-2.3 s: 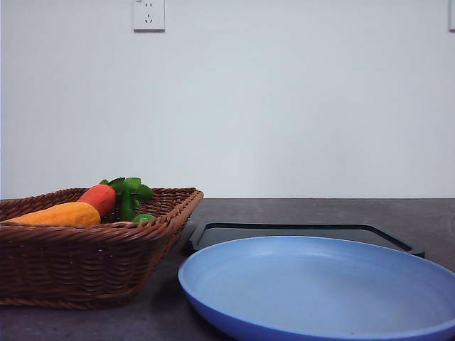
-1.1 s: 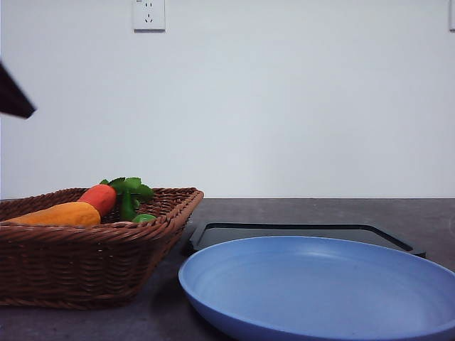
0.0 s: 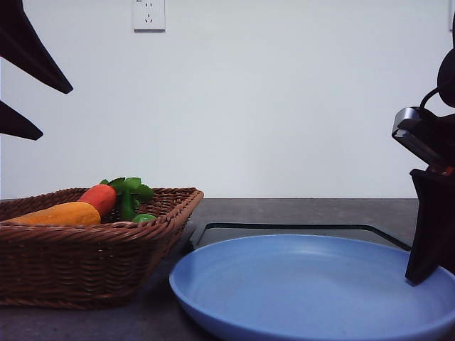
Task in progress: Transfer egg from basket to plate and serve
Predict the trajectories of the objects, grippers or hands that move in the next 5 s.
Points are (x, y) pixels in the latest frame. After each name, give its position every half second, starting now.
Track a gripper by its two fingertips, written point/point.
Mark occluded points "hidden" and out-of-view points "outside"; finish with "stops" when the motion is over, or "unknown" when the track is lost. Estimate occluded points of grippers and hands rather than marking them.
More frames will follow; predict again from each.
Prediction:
blue plate: (316, 290) (335, 247) (363, 189) (372, 176) (372, 176) (361, 188) (345, 207) (334, 218) (330, 214) (327, 210) (303, 224)
brown egg: (123, 240) (123, 240) (123, 240) hidden hidden hidden (256, 116) (306, 173) (306, 185) (306, 197) (311, 217)
robot's left gripper: (46, 128)/(66, 94) (57, 141)/(83, 98) (102, 220)/(133, 203) (115, 261)/(145, 250) (110, 269)/(128, 263) (142, 201)/(154, 195) (314, 79)/(328, 65) (333, 180)/(353, 175) (325, 183)/(360, 174) outside outside
robot's right gripper: (406, 280)/(406, 280) (426, 232)/(426, 232) outside outside outside outside (439, 212)/(439, 212) (434, 213)/(434, 213) (441, 218)/(441, 218) (411, 210)/(411, 210) (358, 229)/(358, 229)

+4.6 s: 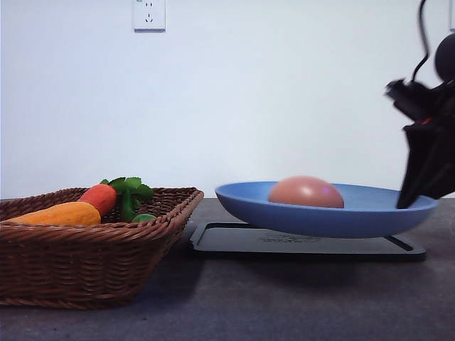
blue plate: (326, 210) (297, 228) stops
brown egg: (306, 199) (312, 221) (341, 222) (338, 222) (342, 223) stops
robot's left gripper: outside outside outside outside (81, 34)/(81, 34) (41, 89)/(41, 89) (40, 86)/(40, 86) outside outside outside outside
robot's right gripper: (398, 209)/(398, 209) (355, 234)/(355, 234) (347, 225)/(362, 235) (358, 127)/(358, 127) (373, 47)/(373, 47) (416, 86)/(416, 86) (415, 79)/(415, 79) stops

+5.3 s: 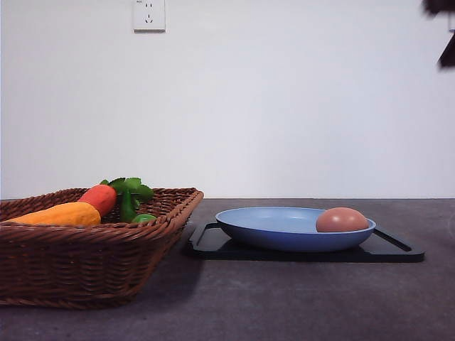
robot's right gripper: (440, 52)/(440, 52) outside outside stops

